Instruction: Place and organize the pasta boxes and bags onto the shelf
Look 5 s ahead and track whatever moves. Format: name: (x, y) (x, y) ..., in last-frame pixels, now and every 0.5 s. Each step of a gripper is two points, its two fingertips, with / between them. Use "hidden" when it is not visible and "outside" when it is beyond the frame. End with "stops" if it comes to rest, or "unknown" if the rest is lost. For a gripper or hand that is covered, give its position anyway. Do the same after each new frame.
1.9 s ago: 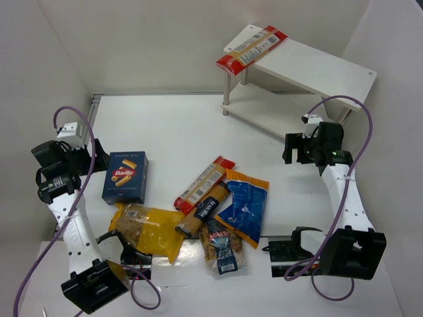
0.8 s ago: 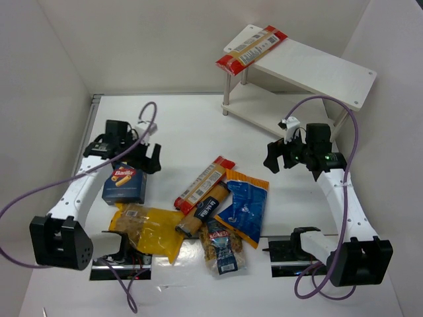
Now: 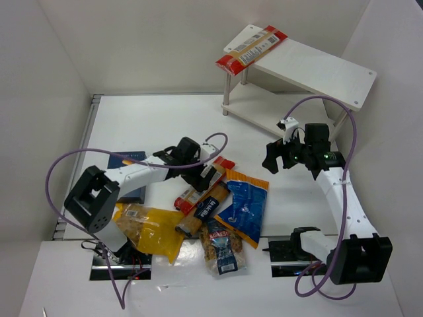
red spaghetti bag: (204, 185) (204, 185) (206, 182) (185, 175) (166, 161) (162, 141) (146, 123) (141, 121) stops
robot's left gripper: (193, 175)/(207, 188) (201, 173)/(216, 185) (212, 174)/(214, 175) (191, 166)/(194, 168) (174, 152)/(176, 152) (168, 127)/(169, 127) (148, 111)/(149, 109) (139, 110)/(140, 107) (139, 110)/(139, 107) stops
robot's right gripper: (263, 164)/(280, 154) (263, 164)/(280, 153) (263, 163)/(279, 152) (263, 163)/(280, 151) (259, 165)/(274, 152) (204, 148)/(212, 136) (166, 124)/(173, 112) (152, 134)/(155, 124) (148, 139)/(150, 131) (147, 142)/(149, 136) (141, 151)/(143, 146)

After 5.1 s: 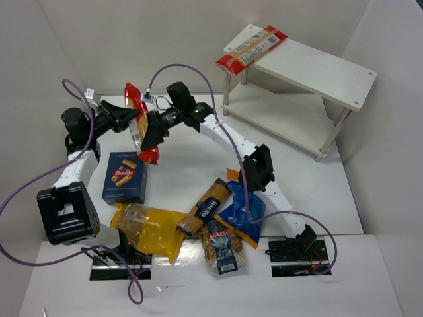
red spaghetti bag: (141, 124) (143, 125) (146, 127) (149, 120) (157, 102) (160, 92) (213, 101) (237, 155) (239, 158) stops
robot's left gripper: (140, 113)/(140, 110) (141, 116)/(141, 113) (142, 125)/(148, 116) (106, 135)/(113, 125) (99, 145)/(109, 137) (100, 155)/(112, 147) (98, 152)/(115, 149) (97, 152)/(114, 149) (94, 151)/(116, 151) stops
robot's right gripper: (140, 150)/(143, 146) (145, 150)/(147, 149) (149, 152)/(151, 149) (156, 141)/(159, 138) (161, 126)/(164, 121) (169, 112)/(174, 104) (199, 87)/(205, 82) (206, 94)/(220, 78) (230, 176)/(241, 157) (237, 168)/(247, 151) (238, 166)/(247, 150)

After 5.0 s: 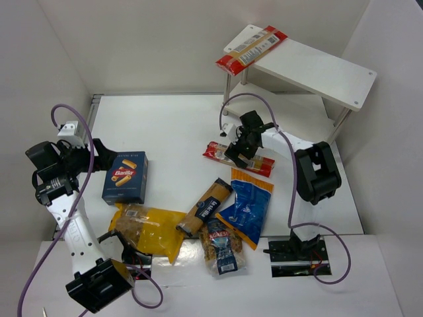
red spaghetti bag: (239, 158) (236, 158) (211, 151) (215, 114) (230, 71) (273, 37) (284, 38) (290, 38) (288, 42) (287, 45) (281, 51)
robot's left gripper: (94, 152)/(116, 152) (94, 152)/(116, 152) (94, 152)/(116, 152) (93, 152)/(115, 151) (92, 152)/(115, 152) (90, 152)/(113, 152) (86, 153)/(110, 152) stops
robot's right gripper: (238, 166)/(247, 150) (239, 166)/(245, 154) (215, 158)/(217, 152) (209, 125)/(213, 118) (219, 80)/(225, 74) (275, 34)/(283, 34) (285, 39)/(290, 44) (286, 37)/(290, 41) (283, 44)/(286, 50) (282, 43)/(286, 49) (284, 36)/(291, 48)

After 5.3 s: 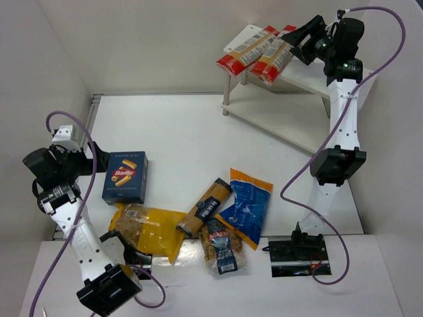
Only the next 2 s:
robot's right gripper: (282, 37)/(291, 49) (284, 62)/(300, 69) (262, 153)/(280, 148) (274, 159)/(296, 154) unknown

